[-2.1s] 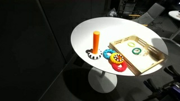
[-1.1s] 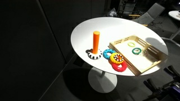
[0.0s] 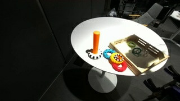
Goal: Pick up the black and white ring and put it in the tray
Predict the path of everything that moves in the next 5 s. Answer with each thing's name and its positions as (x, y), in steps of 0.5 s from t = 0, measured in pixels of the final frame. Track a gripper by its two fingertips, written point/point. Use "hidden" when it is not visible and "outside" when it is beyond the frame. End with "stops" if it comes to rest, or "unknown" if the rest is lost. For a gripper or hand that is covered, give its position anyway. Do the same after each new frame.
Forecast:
gripper: (161, 24)/(155, 28) (160, 25)/(155, 29) (152, 32)/(147, 37) (143, 39)/(139, 45) (137, 43)/(133, 49) (137, 43)/(133, 50) (132, 45)/(129, 53) (128, 48)/(125, 56) (124, 49)/(121, 58) (121, 51)/(118, 59) (121, 52)/(117, 61)

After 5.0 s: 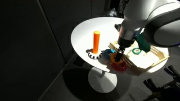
black and white striped ring: (119, 58) (119, 58) (118, 57) (119, 56) (123, 55) (129, 56) (132, 56) (134, 55) (139, 58) (140, 60) hidden
gripper: (121, 52)/(117, 61) (121, 53)/(117, 61) (120, 54)/(117, 60) (121, 53)/(118, 59) (126, 52)/(122, 57) (132, 53)/(128, 59) (133, 53)/(130, 59) (136, 53)/(133, 58) (143, 55)/(139, 60) (144, 55)/(139, 62) (141, 55)/(137, 62)

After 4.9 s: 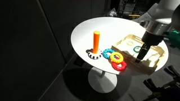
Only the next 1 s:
gripper: (140, 55)/(137, 62) (145, 49)/(142, 56) (151, 41)/(150, 49)

